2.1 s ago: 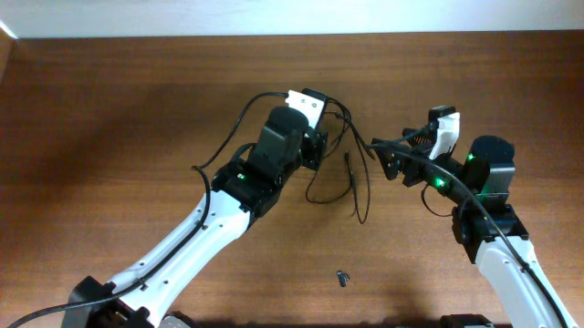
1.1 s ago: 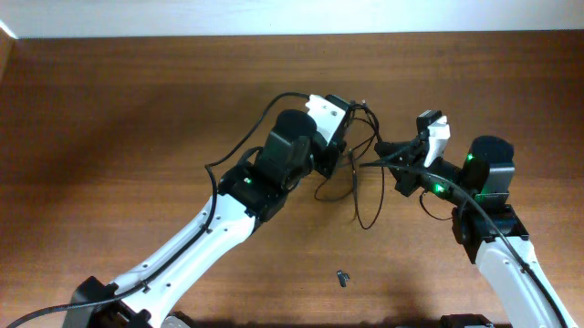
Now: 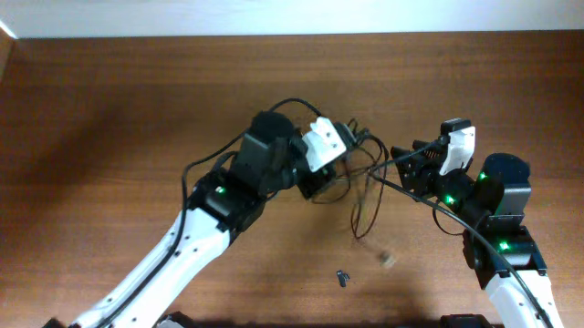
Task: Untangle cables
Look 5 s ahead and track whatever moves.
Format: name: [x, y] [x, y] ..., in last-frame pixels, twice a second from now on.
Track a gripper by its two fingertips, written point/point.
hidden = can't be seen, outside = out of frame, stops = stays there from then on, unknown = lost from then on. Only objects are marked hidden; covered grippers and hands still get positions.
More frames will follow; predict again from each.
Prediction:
tangled black cables: [361, 173] [360, 184] [362, 205] [362, 212] [361, 215] [366, 212] [373, 209] [374, 195] [373, 180] [372, 180] [369, 184]
robot's left gripper: [343, 150]/[344, 150] [332, 161]/[332, 161] [346, 196]/[346, 197] [335, 190]/[335, 190] [344, 207]/[344, 207] [345, 213]/[345, 214] [354, 200]/[353, 229] [325, 168]/[339, 220] [305, 151]/[332, 195] [314, 131]/[344, 176] [290, 97]/[328, 138]
robot's right gripper: [393, 149]/[413, 143] [376, 160]/[400, 141] [364, 191]/[383, 153] [362, 201]/[377, 157] [362, 197]/[379, 154] [362, 197]/[379, 153] [368, 181]/[368, 181] [389, 145]/[389, 145] [398, 138]/[398, 138] [398, 139]/[398, 138] [385, 151]/[385, 151]

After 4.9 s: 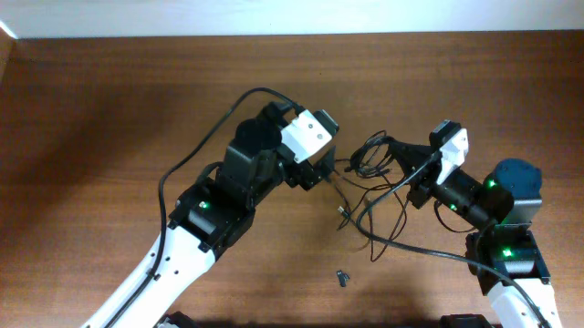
tangled black cables: [370, 182] [368, 193] [368, 204] [365, 210] [359, 205] [333, 173] [325, 144] [343, 143] [355, 142] [364, 142] [369, 144]
robot's left gripper: [294, 105]/[332, 146] [334, 122]/[349, 176] [359, 131]/[365, 191] [375, 165]/[375, 171] [377, 170]/[377, 170] [321, 121]/[321, 121] [303, 92]/[303, 92] [340, 98]/[340, 98] [316, 87]/[316, 87] [352, 107]/[352, 107] [364, 114]/[364, 114]
robot's right gripper: [391, 145]/[391, 145] [373, 156]/[373, 156] [365, 165]/[365, 165] [364, 171]/[364, 170] [359, 185]/[372, 145] [373, 162]/[393, 134] [375, 161]/[387, 137] [358, 169]/[367, 143] [356, 164]/[364, 143] [356, 164]/[364, 143] [361, 150]/[362, 147]

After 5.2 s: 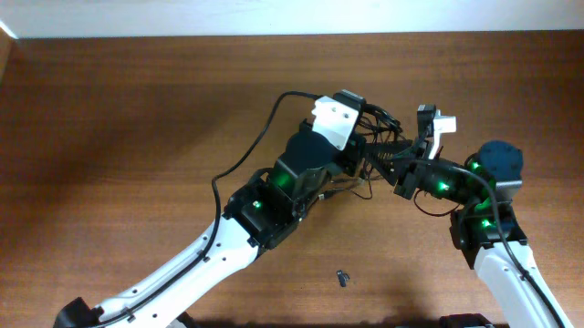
tangled black cables: [370, 146] [338, 139] [317, 131] [352, 153] [360, 153] [357, 149] [343, 129] [328, 109] [326, 110] [327, 126] [341, 137]
robot's left gripper: [358, 111]/[358, 111] [297, 97]/[297, 97] [264, 82]/[264, 82] [336, 110]/[336, 110] [347, 117]/[347, 117] [339, 113]/[339, 113] [293, 100]/[293, 100] [296, 65]/[296, 65] [304, 65]/[304, 65] [305, 81]/[305, 81] [331, 96]/[331, 96]
robot's right gripper: [361, 149]/[361, 148] [358, 161]/[358, 160] [356, 176]/[358, 148] [353, 169]/[362, 142] [356, 156]/[365, 141] [362, 145]/[362, 145] [357, 172]/[357, 172] [356, 185]/[356, 185] [352, 186]/[348, 161] [352, 189]/[348, 151] [352, 173]/[350, 142]

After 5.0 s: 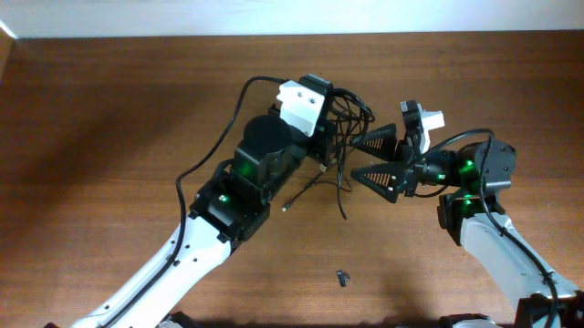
tangled black cables: [341, 137] [348, 133] [343, 129] [354, 134] [364, 138] [352, 139] [312, 128] [283, 130] [288, 131] [296, 138] [304, 146]
robot's left gripper: [331, 96]/[331, 96] [340, 92]/[340, 92] [333, 85]/[333, 85] [359, 104]/[359, 104] [363, 109]/[363, 109] [332, 95]/[332, 95] [263, 70]/[263, 70] [217, 68]/[217, 68] [207, 73]/[207, 73] [252, 73]/[252, 73] [231, 74]/[231, 74]
robot's right gripper: [352, 173]/[350, 142] [363, 163]/[362, 137] [361, 172]/[358, 145] [356, 163]/[356, 138] [357, 146]/[358, 138] [357, 152]/[357, 152] [357, 173]/[357, 173] [357, 173]/[357, 173] [357, 173]/[357, 173] [357, 173]/[357, 173] [361, 196]/[353, 153]

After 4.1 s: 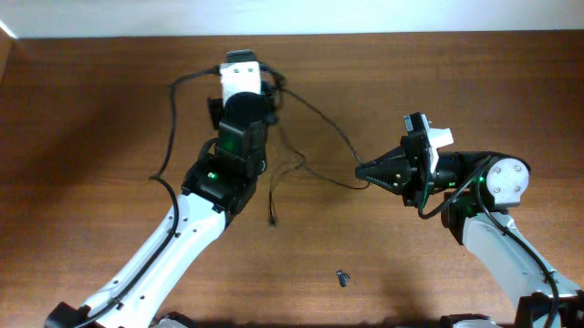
tangled black cables: [290, 131] [298, 140] [306, 148] [314, 157] [321, 168] [328, 179] [334, 187] [339, 190] [341, 191] [339, 188] [335, 183]
robot's left gripper: [238, 72]/[238, 72] [235, 74]/[235, 74] [241, 74]/[241, 74] [310, 116]/[310, 116] [331, 138]/[331, 138] [333, 131]/[333, 131] [345, 139]/[346, 140] [316, 119]/[345, 160] [344, 138]/[352, 159] [348, 148]/[348, 148] [318, 115]/[318, 115]
robot's right gripper: [357, 173]/[357, 173] [357, 173]/[357, 173] [361, 197]/[353, 152] [364, 169]/[361, 141] [355, 187]/[349, 146] [350, 194]/[343, 157] [343, 186]/[341, 176] [351, 179]/[350, 178] [348, 183]/[348, 182] [345, 185]/[345, 185] [353, 204]/[343, 159]

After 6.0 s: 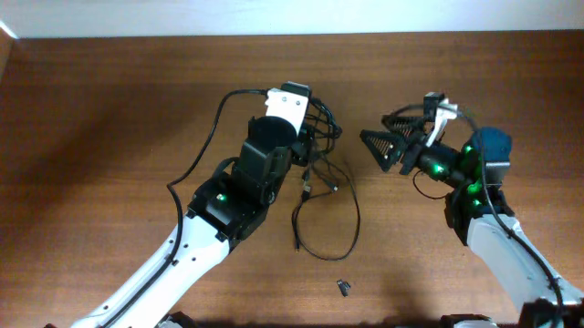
tangled black cables: [321, 166] [327, 168] [332, 167] [324, 167] [328, 165] [338, 162] [339, 166] [343, 174] [348, 184] [359, 193] [371, 202]
robot's left gripper: [296, 108]/[296, 108] [307, 113]/[307, 113] [319, 117]/[319, 117] [271, 110]/[271, 110] [308, 108]/[308, 108] [329, 119]/[329, 119] [320, 118]/[324, 119] [303, 117]/[332, 124] [302, 119]/[331, 129] [283, 129]/[330, 145] [283, 129]/[329, 145]
robot's right gripper: [363, 133]/[382, 118] [345, 151]/[366, 124] [357, 136]/[357, 136] [346, 151]/[346, 151] [341, 165]/[357, 134] [364, 135]/[364, 135] [357, 137]/[357, 137] [359, 147]/[359, 147] [361, 153]/[361, 153] [351, 170]/[356, 164] [354, 167]/[387, 154]

